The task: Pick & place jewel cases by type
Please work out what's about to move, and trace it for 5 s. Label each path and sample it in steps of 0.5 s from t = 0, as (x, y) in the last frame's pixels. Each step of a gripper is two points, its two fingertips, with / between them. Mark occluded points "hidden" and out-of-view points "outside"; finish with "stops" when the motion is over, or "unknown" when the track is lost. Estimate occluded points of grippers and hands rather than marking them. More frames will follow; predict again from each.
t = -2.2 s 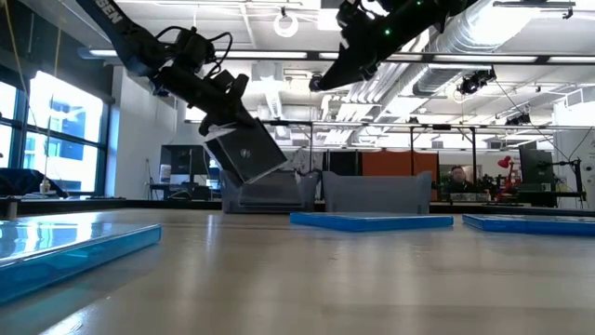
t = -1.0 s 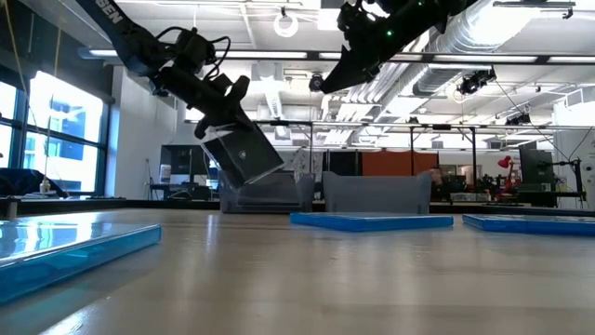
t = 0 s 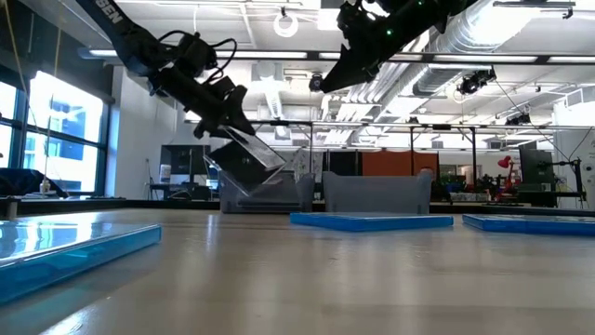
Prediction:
clear jewel case with black insert: (245, 160) (243, 163) (249, 166) (264, 171) (264, 172) (265, 173) (265, 173) (265, 173) (265, 168) (267, 175) (267, 180)
robot's left gripper: (245, 139)/(254, 133) (236, 143)/(245, 138) (231, 136)/(241, 132) (229, 137)/(238, 134) (234, 138)/(241, 134) (236, 129)/(244, 125) (239, 125)/(247, 121) (239, 126)/(247, 122) (240, 125)/(248, 121) (236, 130)/(244, 126) (230, 146)/(237, 142)
robot's right gripper: (320, 88)/(322, 90) (319, 87)/(321, 89) (320, 87)/(321, 90) (320, 87)/(321, 90) (293, 124)/(295, 124) (270, 163)/(274, 166) (251, 174)/(255, 176) (253, 183)/(258, 183) (250, 173)/(256, 175) (237, 148)/(242, 154) (263, 142)/(269, 142)

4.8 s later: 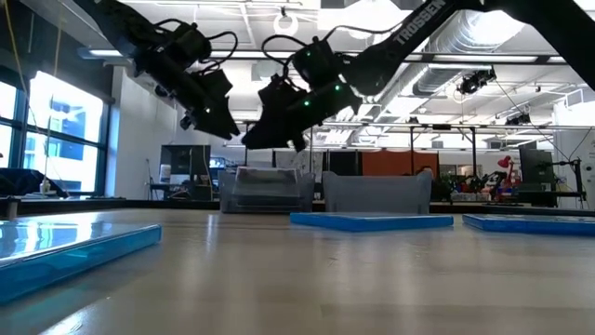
robot's left gripper: (231, 138)/(238, 134) (239, 163)/(244, 161) (246, 160)/(246, 160) (239, 176)/(239, 176) (237, 179)/(237, 179) (263, 124)/(263, 124) (273, 103)/(273, 103) (308, 154)/(313, 144) (314, 196)/(326, 186) (316, 221)/(328, 210) (342, 218)/(355, 205)
robot's right gripper: (241, 140)/(246, 144) (290, 114)/(294, 114) (329, 63)/(329, 63) (328, 57)/(328, 57) (334, 79)/(334, 79) (343, 95)/(343, 95) (392, 158)/(392, 158) (409, 188)/(400, 184) (425, 215)/(408, 200) (420, 233)/(403, 216) (410, 229)/(395, 211)

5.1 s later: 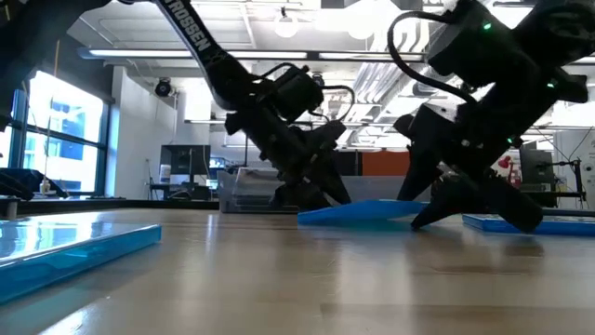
translucent blue disc case: (372, 211) (400, 186) (420, 158) (398, 86) (377, 77) (378, 119) (380, 156) (366, 178) (374, 189) (377, 194) (377, 194)
translucent blue disc case: (534, 224) (534, 224) (534, 224) (534, 224) (534, 224) (534, 224) (534, 224) (534, 224) (534, 224) (534, 224) (510, 225)
robot's left gripper: (339, 218)/(352, 206) (343, 218)/(355, 202) (340, 184)/(343, 157) (338, 120)/(336, 90) (285, 82)/(289, 68) (252, 56)/(257, 45) (245, 67)/(250, 57) (246, 73)/(252, 63) (242, 82)/(248, 72) (238, 78)/(242, 66) (234, 64)/(236, 50)
robot's right gripper: (410, 226)/(396, 208) (409, 198)/(402, 186) (423, 172)/(420, 165) (413, 110)/(413, 104) (376, 69)/(378, 68) (384, 133)/(385, 133) (388, 157)/(389, 157) (392, 162)/(388, 159) (371, 115)/(370, 110) (393, 66)/(390, 70) (534, 187)/(526, 187)

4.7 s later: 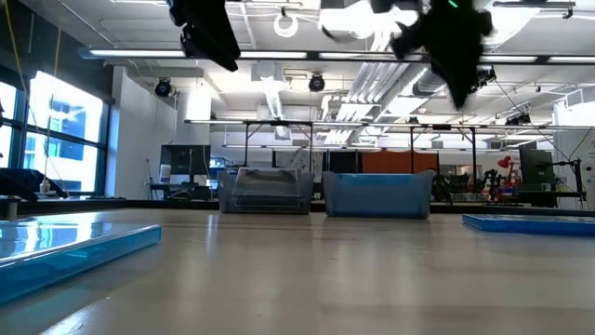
translucent blue disc case: (534, 224) (495, 225) (461, 225) (432, 227) (369, 229) (365, 228) (360, 227) (357, 225) (355, 219) (354, 214) (352, 208)
robot's left gripper: (236, 71)/(239, 58) (234, 64)/(236, 50) (243, 60)/(248, 48) (245, 82)/(250, 73) (262, 104)/(268, 97) (309, 180)/(315, 172) (308, 225)/(313, 215) (306, 224)/(311, 212) (307, 223)/(313, 209) (307, 222)/(315, 206) (305, 220)/(313, 203)
robot's right gripper: (463, 106)/(459, 107) (534, 224)/(525, 221) (427, 197)/(421, 201) (474, 231)/(462, 226) (392, 206)/(372, 199) (408, 200)/(390, 189) (403, 233)/(387, 211) (399, 220)/(386, 196) (373, 208)/(361, 183) (374, 203)/(367, 192) (380, 193)/(379, 192)

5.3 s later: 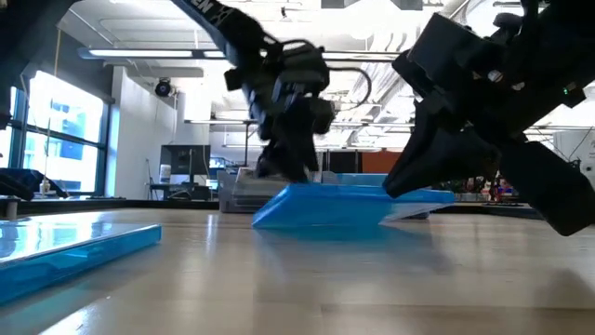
translucent blue disc case: (350, 205) (362, 202) (390, 210) (418, 218) (424, 220) (422, 221) (391, 223) stops
robot's left gripper: (305, 187)/(313, 170) (318, 68)/(323, 52) (297, 17)/(303, 4) (290, 19)/(296, 5) (288, 22)/(294, 9) (282, 50)/(284, 38) (247, 11)/(247, 6) (275, 67)/(275, 65) (332, 157)/(333, 154) (340, 207)/(343, 198) (334, 236)/(338, 220)
robot's right gripper: (390, 188)/(390, 188) (397, 183)/(397, 183) (384, 98)/(384, 98) (379, 99)/(379, 99) (383, 124)/(381, 119) (417, 204)/(408, 199) (391, 234)/(384, 235) (395, 207)/(379, 190) (434, 214)/(420, 199) (434, 240)/(415, 214) (429, 245)/(412, 216)

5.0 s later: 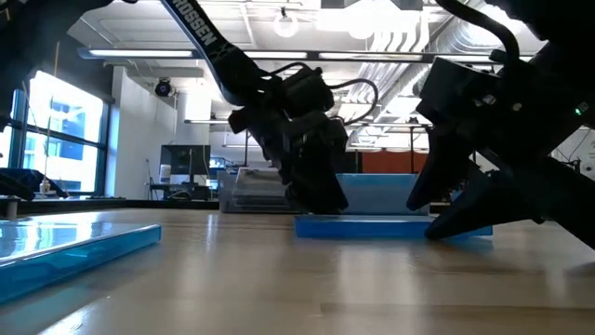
translucent blue disc case: (392, 226) (381, 197) (395, 171) (387, 131) (387, 131) (394, 138) (388, 162) (381, 182) (379, 187) stops
robot's left gripper: (334, 236)/(338, 220) (331, 241)/(335, 220) (336, 228)/(342, 204) (320, 146)/(323, 121) (304, 43)/(308, 33) (300, 31)/(304, 21) (303, 39)/(306, 30) (288, 50)/(291, 41) (266, 51)/(270, 39) (232, 27)/(238, 20) outside
robot's right gripper: (429, 245)/(412, 216) (411, 229)/(395, 199) (410, 200)/(408, 196) (383, 141)/(383, 140) (372, 120)/(372, 119) (378, 137)/(378, 137) (399, 156)/(397, 156) (386, 134)/(383, 126) (358, 113)/(354, 111) (265, 67)/(254, 73) (86, 229)/(89, 219)

